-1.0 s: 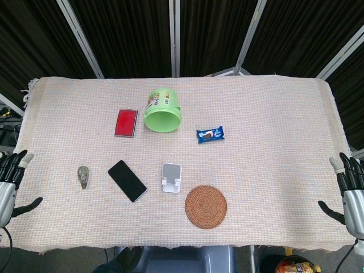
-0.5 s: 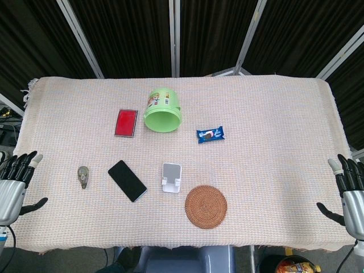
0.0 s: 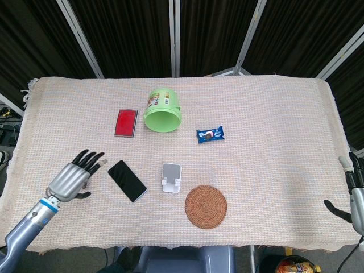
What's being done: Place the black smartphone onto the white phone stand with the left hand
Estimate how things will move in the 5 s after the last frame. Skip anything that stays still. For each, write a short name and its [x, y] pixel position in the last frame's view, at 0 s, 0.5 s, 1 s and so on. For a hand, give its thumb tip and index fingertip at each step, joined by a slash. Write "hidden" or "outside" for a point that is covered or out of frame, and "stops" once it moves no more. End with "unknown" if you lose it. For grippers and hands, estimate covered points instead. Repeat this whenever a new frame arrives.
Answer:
black smartphone: [127, 181] [127, 181] [128, 181] [126, 172] [139, 162] [160, 162] [166, 164] [171, 167] stops
left robot hand: [90, 193]/[106, 161] [119, 193]/[142, 171] [123, 195]/[143, 178] [122, 187]/[142, 171] [134, 177]/[154, 166] [151, 171]/[173, 168] [155, 170]/[179, 167] [158, 171]/[183, 167] [159, 172]/[186, 170] [160, 171]/[193, 170] [159, 165]/[197, 164]
right robot hand: [325, 201]/[340, 157] [329, 200]/[346, 156] [331, 199]/[349, 155] [332, 199]/[350, 156] [333, 200]/[352, 156] [335, 200]/[355, 156] [338, 200]/[360, 157] [341, 200]/[363, 158] stops

